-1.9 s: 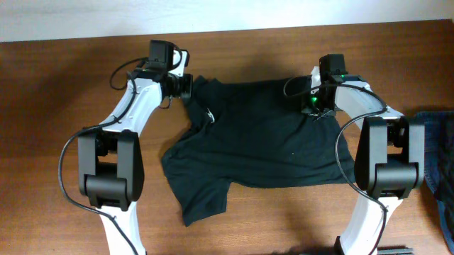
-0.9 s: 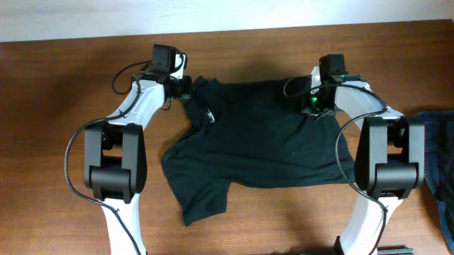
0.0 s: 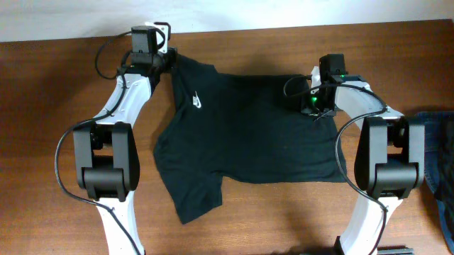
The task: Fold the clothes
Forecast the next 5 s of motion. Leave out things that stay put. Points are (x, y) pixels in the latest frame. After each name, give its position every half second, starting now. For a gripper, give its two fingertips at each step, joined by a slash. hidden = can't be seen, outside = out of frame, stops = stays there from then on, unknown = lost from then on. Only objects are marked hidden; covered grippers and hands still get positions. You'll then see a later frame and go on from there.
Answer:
robot's left gripper: (169, 51)/(171, 51) (157, 65)/(175, 66) (183, 94)/(203, 99) (173, 98)/(192, 102) (157, 98)/(173, 99) (126, 100)/(140, 99) (145, 94)/(162, 91) (172, 92)/(184, 91) (179, 98)/(192, 98) (176, 104)/(190, 104) (178, 104)/(180, 104)
robot's right gripper: (300, 109)/(310, 110) (300, 109)/(310, 110) (300, 109)/(310, 110) (300, 109)/(310, 110) (300, 109)/(310, 110) (297, 109)/(313, 111) (299, 80)/(330, 81) (308, 76)/(308, 76) (301, 86)/(301, 86) (306, 80)/(306, 80) (308, 80)/(308, 80)

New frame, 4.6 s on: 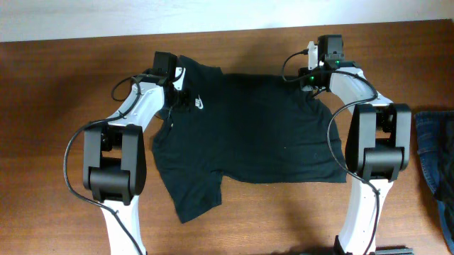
robot's left gripper: (175, 104)/(189, 104) (177, 104)/(177, 104) (177, 104)/(177, 104) (177, 104)/(177, 104) (177, 104)/(177, 104) (169, 97)/(181, 98) (155, 101)/(180, 101) (140, 104)/(169, 101) (142, 136)/(174, 132) (153, 177)/(185, 167) (160, 188)/(191, 176)
robot's right gripper: (306, 79)/(306, 79) (308, 82)/(308, 82) (303, 80)/(303, 80) (301, 90)/(301, 90) (303, 77)/(303, 77) (304, 72)/(329, 73) (321, 73)/(351, 77) (332, 73)/(364, 82) (338, 117)/(377, 126) (338, 146)/(372, 160) (337, 157)/(368, 173)

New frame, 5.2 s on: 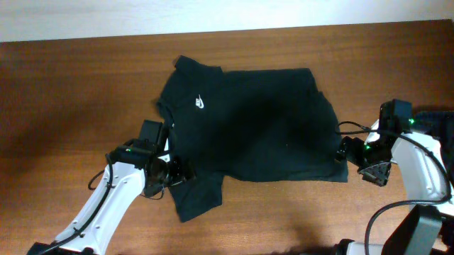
robot's left gripper: (163, 187)/(194, 174) (165, 184)/(195, 172) (165, 184)/(195, 172) (165, 184)/(195, 172) (165, 184)/(195, 172) (165, 186)/(195, 173) (165, 189)/(193, 177) (169, 209)/(192, 198) (172, 205)/(189, 196) (177, 200)/(180, 198) (178, 194)/(178, 194)
robot's right gripper: (335, 160)/(363, 177) (334, 164)/(360, 180) (332, 165)/(355, 182) (335, 174)/(348, 185) (335, 173)/(347, 183) (339, 179)/(341, 181) (339, 178)/(341, 180) stops

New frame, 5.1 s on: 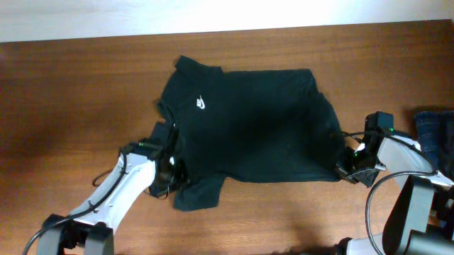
black t-shirt: (242, 130) (242, 127) (242, 125) (241, 120) (241, 115) stops
robot's left gripper: (179, 187)/(179, 187) (179, 173)/(179, 173) (174, 165)/(174, 165) (164, 163)/(164, 163) (164, 156)/(164, 156) (159, 149)/(159, 149) (157, 142)/(158, 141) (149, 142)/(166, 134) (158, 149)/(179, 146) (155, 150)/(178, 149) (161, 157)/(182, 155)
robot's right gripper: (341, 176)/(342, 177) (341, 161)/(341, 162) (336, 154)/(336, 154) (336, 148)/(336, 148) (337, 138)/(337, 139) (336, 132)/(336, 132) (333, 131)/(334, 132) (320, 116)/(346, 130) (321, 122)/(350, 136) (315, 128)/(345, 140) (312, 128)/(342, 140)

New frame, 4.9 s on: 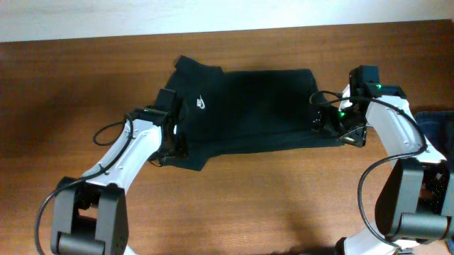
robot's left gripper: (160, 155)/(182, 154) (161, 159)/(182, 158) (161, 157)/(179, 156) (157, 160)/(176, 158) (170, 160)/(170, 160) (172, 138)/(172, 138) (171, 124)/(177, 122) (153, 138)/(171, 133) (156, 133)/(177, 131) (165, 135)/(180, 135) (167, 137)/(175, 137)

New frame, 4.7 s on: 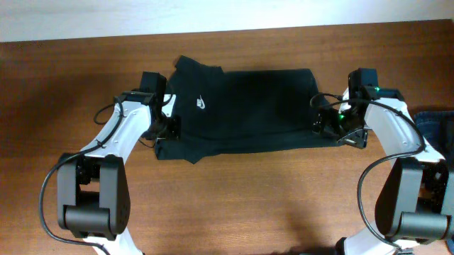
robot's left gripper: (164, 135)/(179, 135) (164, 137)/(176, 138) (169, 145)/(169, 145) (169, 123)/(178, 123) (173, 132)/(177, 132) (190, 145)/(203, 150) (183, 156)/(196, 162) (190, 152)/(202, 159) (193, 156)/(194, 157) (194, 135)/(197, 136) (197, 113)/(201, 115)

